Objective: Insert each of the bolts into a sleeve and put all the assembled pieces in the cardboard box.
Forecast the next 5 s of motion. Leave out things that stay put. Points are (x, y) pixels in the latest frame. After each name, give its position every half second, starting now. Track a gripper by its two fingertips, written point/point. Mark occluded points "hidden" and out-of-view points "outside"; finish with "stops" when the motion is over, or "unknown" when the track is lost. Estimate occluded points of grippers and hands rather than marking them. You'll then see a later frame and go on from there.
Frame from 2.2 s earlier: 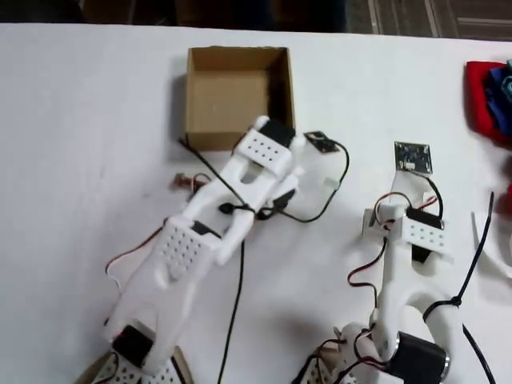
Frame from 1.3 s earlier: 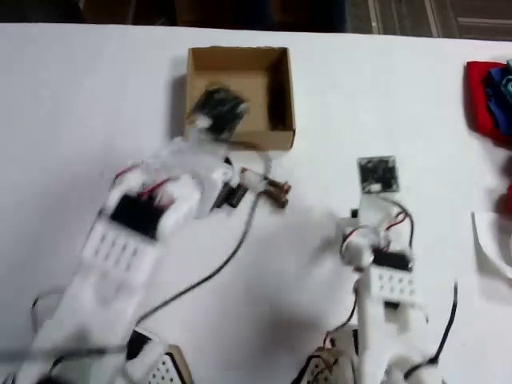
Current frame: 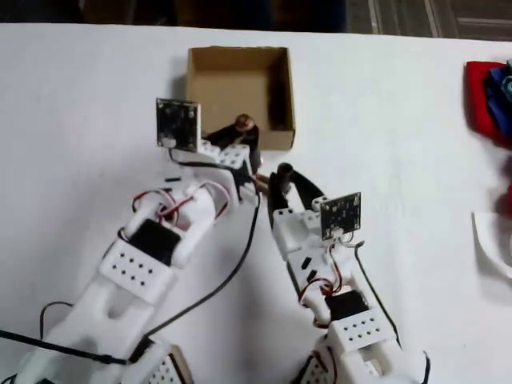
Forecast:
copper bolt: (244, 129) (259, 139) (274, 149) (286, 157) hidden (320, 179) (305, 129) (271, 108) hidden (265, 114) (265, 114)
black sleeve: (285, 174) (285, 174) (285, 174) (285, 174) hidden (319, 183) (319, 141) hidden hidden (264, 111) (264, 111)
left gripper: (238, 127)/(253, 131) (252, 137)/(267, 143) (267, 148)/(281, 154) (276, 155)/(291, 162) (258, 149)/(284, 155) (166, 166)/(191, 171) (120, 189)/(145, 191) (108, 204)/(134, 206) (105, 210)/(130, 212) stops
right gripper: (277, 176)/(293, 172) (277, 176)/(293, 172) (277, 176)/(293, 172) (277, 176)/(293, 172) (277, 177)/(294, 173) (304, 181)/(322, 181) (296, 134)/(314, 133) (265, 111)/(280, 109) (253, 108)/(267, 105) (265, 111)/(284, 108) (307, 115)/(328, 115)

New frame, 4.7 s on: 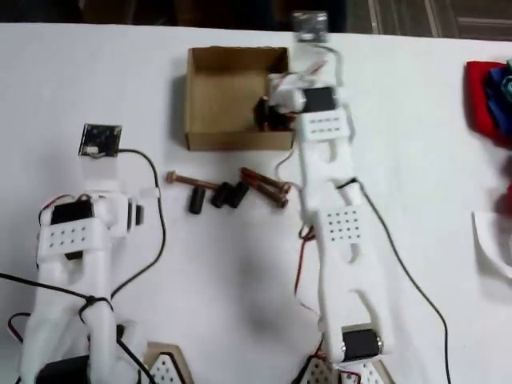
copper bolt: (193, 181) (193, 181) (193, 181) (192, 181) (191, 181) (190, 182) (190, 182) (190, 182) (190, 182) (165, 186) (138, 190)
black sleeve: (238, 194) (238, 194) (238, 194) (238, 195) (238, 197) (251, 200) (315, 205) (378, 210) (379, 210) (378, 213) (378, 218)
black sleeve: (197, 200) (197, 200) (197, 200) (197, 200) (197, 200) (197, 200) (197, 200) (197, 200) (197, 200) (189, 212) (181, 225)
left gripper: (106, 210)/(130, 211) (96, 209)/(121, 210) (50, 211)/(74, 205) (10, 222)/(32, 210) (11, 222)/(33, 211) (25, 219)/(48, 207) (92, 203)/(113, 188) (158, 186)/(179, 169) (159, 186)/(180, 169) (148, 177)/(164, 169) (135, 167)/(146, 169)
right gripper: (273, 110)/(294, 107) (307, 121)/(328, 121) (253, 148)/(274, 143) (221, 186)/(243, 181) (226, 194)/(243, 189) (242, 200)/(257, 197) (307, 201)/(321, 201) (371, 202)/(386, 205) (372, 202)/(386, 205) (372, 206)/(386, 209) (371, 210)/(386, 213)

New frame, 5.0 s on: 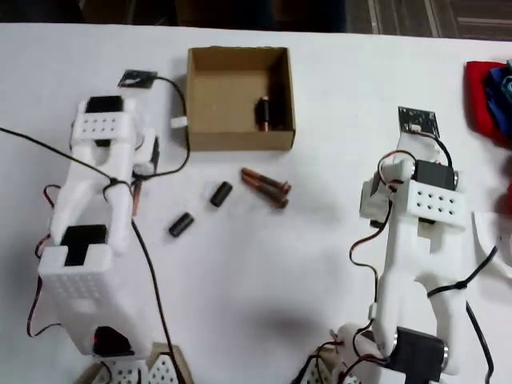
copper bolt: (138, 190) (134, 186) hidden (191, 133) (225, 126) (259, 119) (280, 115) (280, 123) (279, 137) hidden (276, 157)
black sleeve: (378, 218) hidden (312, 174) (295, 165) (288, 173) (281, 180) (277, 185) (277, 185) (277, 185) hidden (277, 168)
left gripper: (135, 167)/(146, 169) (133, 153)/(144, 155) (148, 139)/(161, 141) (184, 132)/(198, 134) (217, 125)/(232, 128) (251, 119)/(265, 121) (272, 114)/(286, 117) (272, 123)/(286, 126) (269, 147)/(283, 152) (227, 152)/(249, 157) (147, 137)/(180, 140)
right gripper: (371, 210)/(386, 213) (337, 197)/(352, 196) (304, 177)/(321, 175) (286, 168)/(304, 166) (279, 172)/(297, 170) (272, 177)/(290, 174) (267, 180)/(286, 176) (267, 181)/(286, 177) (268, 182)/(286, 178) (268, 177)/(286, 173) (268, 163)/(285, 159)

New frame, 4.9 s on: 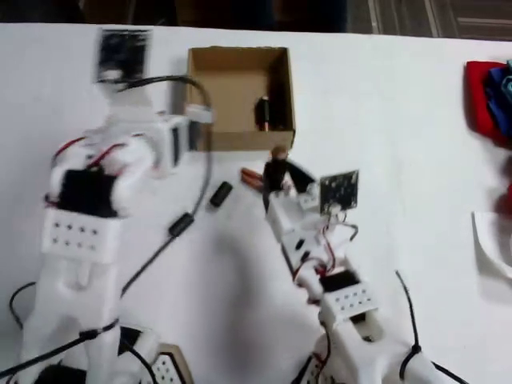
copper bolt: (278, 161) (271, 142) (265, 123) (259, 108) hidden hidden hidden (254, 114) stops
black sleeve: (277, 168) hidden hidden hidden hidden hidden hidden (253, 113) stops
left gripper: (150, 132)/(184, 134) (132, 158)/(162, 160) (113, 184)/(140, 186) (98, 205)/(122, 206) stops
right gripper: (269, 167)/(286, 163) (263, 147)/(279, 143) (257, 126)/(272, 123) (251, 109)/(266, 105) (247, 109)/(262, 106) (243, 114)/(258, 111) (242, 116)/(261, 111) (291, 102)/(313, 102) (302, 119)/(323, 118) (298, 119)/(319, 118) (310, 110)/(331, 110)

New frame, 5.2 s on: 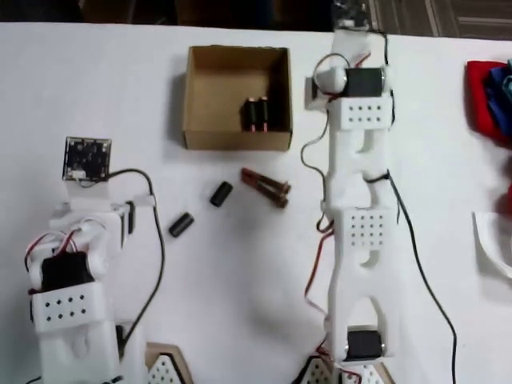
black sleeve: (221, 194) (221, 194) (221, 194) (221, 194) (222, 195) (240, 190) (306, 187) (396, 212) (425, 252) (439, 252) (442, 252)
left gripper: (100, 208)/(125, 210) (74, 217)/(99, 214) (74, 217)/(99, 214) (74, 217)/(99, 214) (74, 217)/(99, 214) (78, 216)/(103, 212) (125, 209)/(148, 212) (213, 187)/(225, 206) (253, 169)/(247, 194) (268, 174)/(258, 198) (272, 181)/(266, 195)
right gripper: (315, 106)/(336, 106) (258, 144)/(280, 140) (206, 176)/(229, 174) (208, 174)/(230, 180) (214, 184)/(231, 190) (232, 184)/(247, 189) (299, 180)/(313, 184) (391, 204)/(404, 209) (421, 243)/(434, 251) (435, 244)/(448, 253) (439, 244)/(451, 253)

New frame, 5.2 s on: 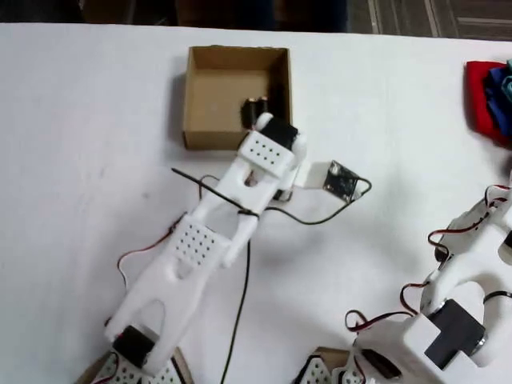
black sleeve: (442, 252) hidden hidden (285, 179) (281, 178) (281, 181) (282, 182) (282, 182) (293, 181) (304, 180) (298, 144)
copper bolt: (268, 187) hidden hidden (197, 109) (205, 118) (252, 122) (273, 135) (277, 161) (291, 167) (304, 174) (298, 139)
left gripper: (273, 183)/(268, 193) (267, 142)/(270, 151) (206, 112)/(215, 119) (194, 110)/(209, 113) (197, 117)/(216, 119) (244, 123)/(261, 127) (265, 136)/(281, 141) (269, 162)/(284, 166) (206, 175)/(233, 181) (143, 188)/(182, 195) (94, 189)/(118, 193)
right gripper: (439, 244)/(451, 253) (442, 244)/(454, 253) (387, 225)/(402, 230) (308, 192)/(324, 191) (272, 178)/(290, 175) (273, 182)/(290, 178) (273, 184)/(290, 179) (273, 184)/(290, 180) (284, 181)/(302, 178) (295, 177)/(314, 176) (289, 145)/(308, 142)

